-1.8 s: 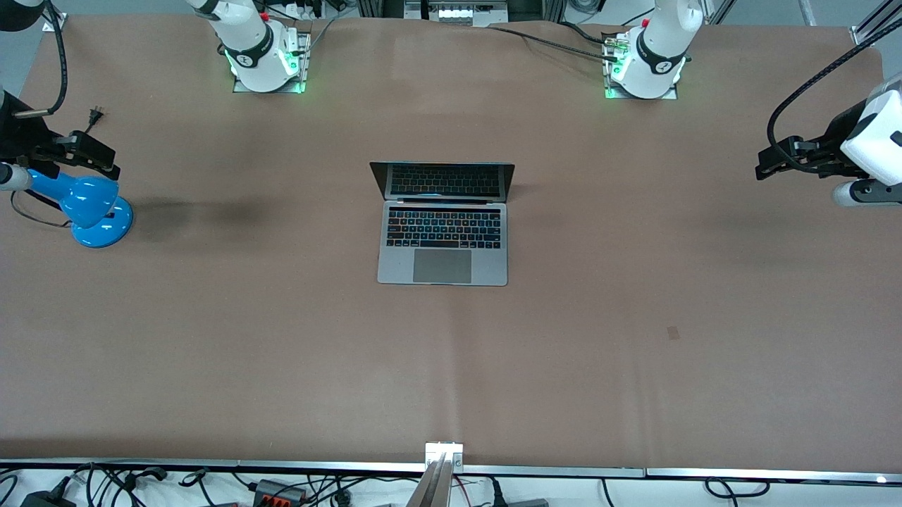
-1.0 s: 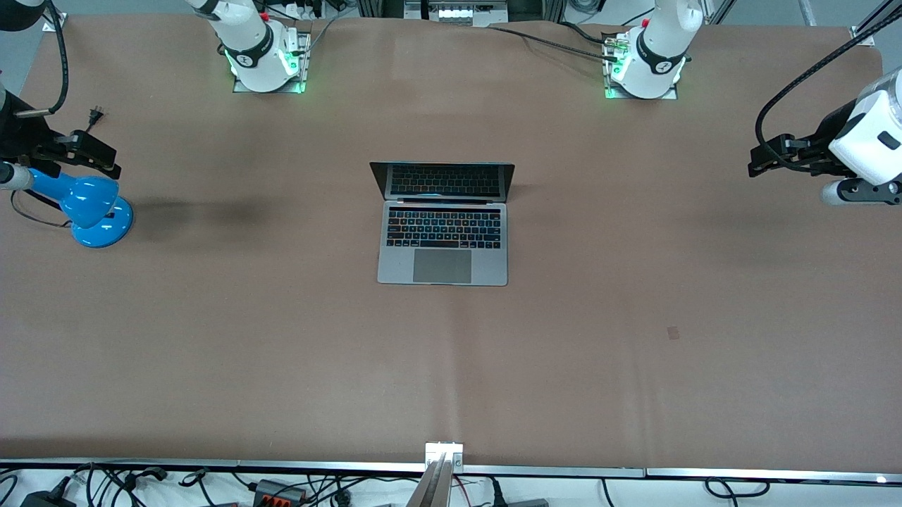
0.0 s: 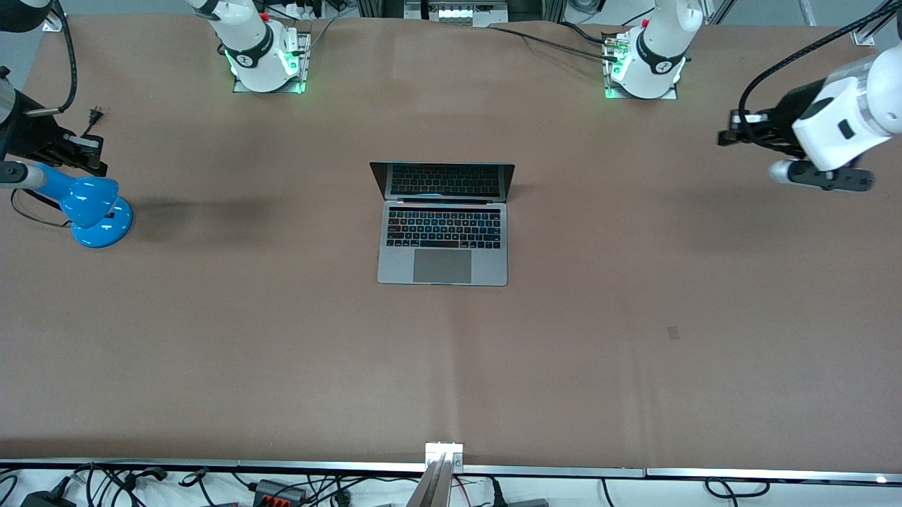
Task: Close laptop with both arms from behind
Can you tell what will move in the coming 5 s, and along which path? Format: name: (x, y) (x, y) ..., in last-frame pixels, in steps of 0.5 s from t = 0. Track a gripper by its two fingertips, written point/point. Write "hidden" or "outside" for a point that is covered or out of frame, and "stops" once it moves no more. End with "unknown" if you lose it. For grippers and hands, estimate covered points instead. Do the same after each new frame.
silver laptop: (443, 224) (443, 224) (443, 224) (443, 224) (443, 225) (443, 228) (443, 231) (443, 238) stops
robot's left gripper: (719, 140)/(720, 140) (642, 134)/(642, 135) (556, 135)/(556, 135) (527, 128)/(528, 128) (512, 129)/(513, 129) (504, 146)/(504, 146) (497, 169)/(497, 169) (494, 188)/(495, 188) (495, 211)/(496, 211) (498, 232)/(498, 232) (497, 245)/(498, 245)
robot's right gripper: (104, 172)/(104, 172) (158, 166)/(158, 166) (261, 160)/(262, 160) (331, 139)/(331, 138) (388, 132)/(388, 132) (401, 147)/(401, 147) (398, 169)/(398, 169) (397, 187)/(398, 187) (400, 205)/(401, 205) (398, 234)/(398, 234) (396, 253)/(396, 253)

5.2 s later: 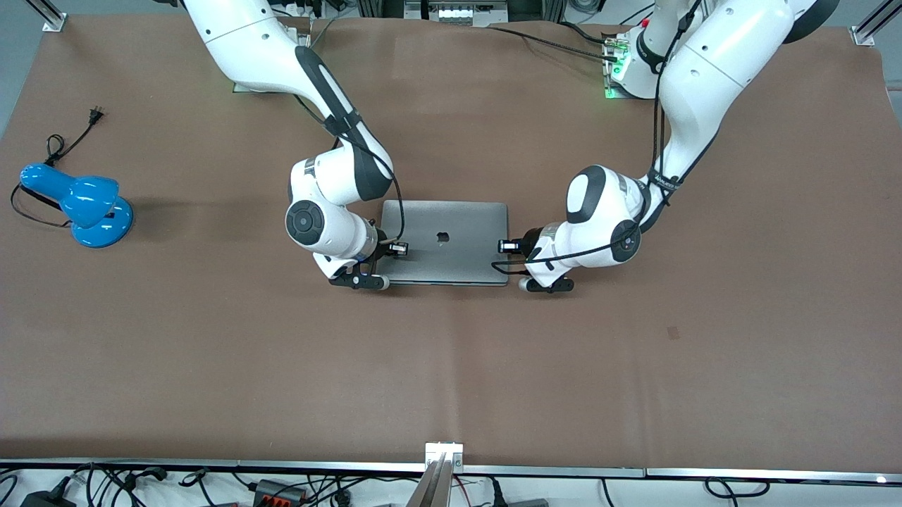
robot's left gripper: (497, 248)/(497, 248) (496, 253)/(497, 253) (496, 255)/(496, 255) (504, 253)/(504, 253) (533, 248)/(534, 248) (586, 234)/(587, 234) (674, 191)/(678, 192) (717, 182)/(730, 183) (738, 185)/(764, 185) (734, 183)/(769, 182) (729, 184)/(782, 182)
robot's right gripper: (396, 253)/(396, 253) (396, 255)/(396, 255) (397, 255)/(397, 255) (372, 263)/(372, 263) (291, 246)/(291, 246) (204, 247)/(236, 249) (127, 251)/(179, 256) (66, 244)/(121, 247) (59, 235)/(115, 238) (66, 189)/(121, 191) (68, 165)/(123, 167)

